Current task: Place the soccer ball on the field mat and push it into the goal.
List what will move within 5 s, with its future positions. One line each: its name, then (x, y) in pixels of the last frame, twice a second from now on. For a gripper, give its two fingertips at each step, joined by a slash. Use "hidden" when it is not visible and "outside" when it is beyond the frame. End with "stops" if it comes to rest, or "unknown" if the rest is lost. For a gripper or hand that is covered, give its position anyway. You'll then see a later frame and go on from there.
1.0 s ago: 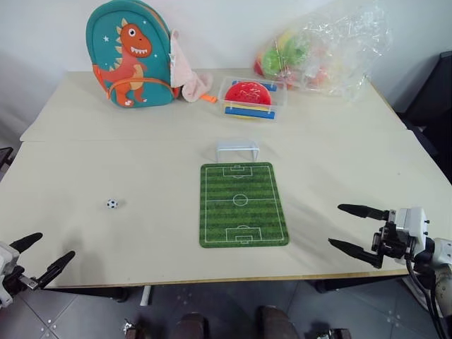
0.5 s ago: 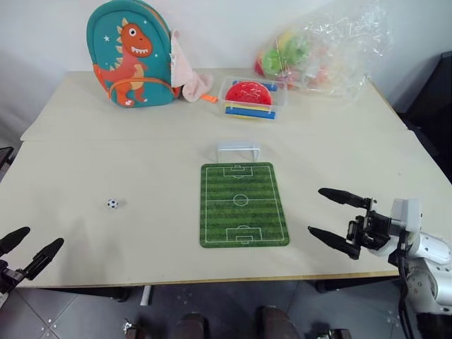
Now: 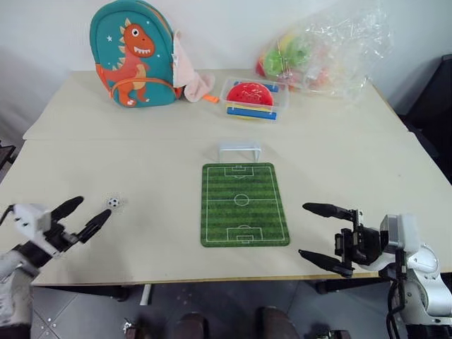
small soccer ball: (112, 203) (112, 203) (129, 200) (210, 184) (249, 231) (255, 230) (255, 229) (255, 229) (255, 228) (253, 225) (250, 215)
left gripper: (83, 198)/(111, 210) (105, 197)/(125, 208) (131, 194)/(139, 201) (215, 178)/(217, 191) (251, 225)/(254, 237) (257, 225)/(259, 237) (239, 233)/(241, 244) (222, 242)/(223, 250) (234, 256)/(236, 263) (251, 240)/(252, 245) (265, 220)/(266, 225)
right gripper: (302, 206)/(299, 251) (336, 215)/(328, 252) (343, 216)/(333, 255) (340, 213)/(333, 257) (362, 220)/(357, 261) (358, 219)/(354, 259) (358, 218)/(353, 258) (358, 218)/(353, 257) (359, 215)/(354, 254) (358, 224)/(351, 261) (356, 225)/(345, 261)

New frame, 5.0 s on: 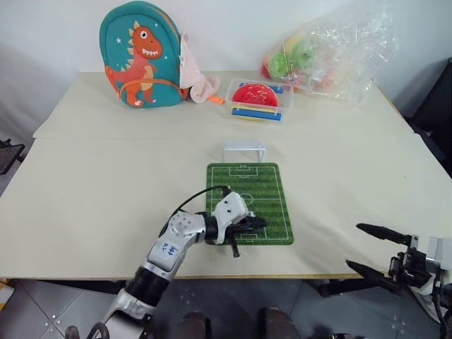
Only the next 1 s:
small soccer ball: (250, 215) (240, 183) (231, 150)
left gripper: (265, 220)/(266, 225) (198, 213)/(201, 218) (132, 206)/(135, 210)
right gripper: (356, 225)/(345, 261) (352, 208)/(337, 240) (349, 191)/(328, 220)

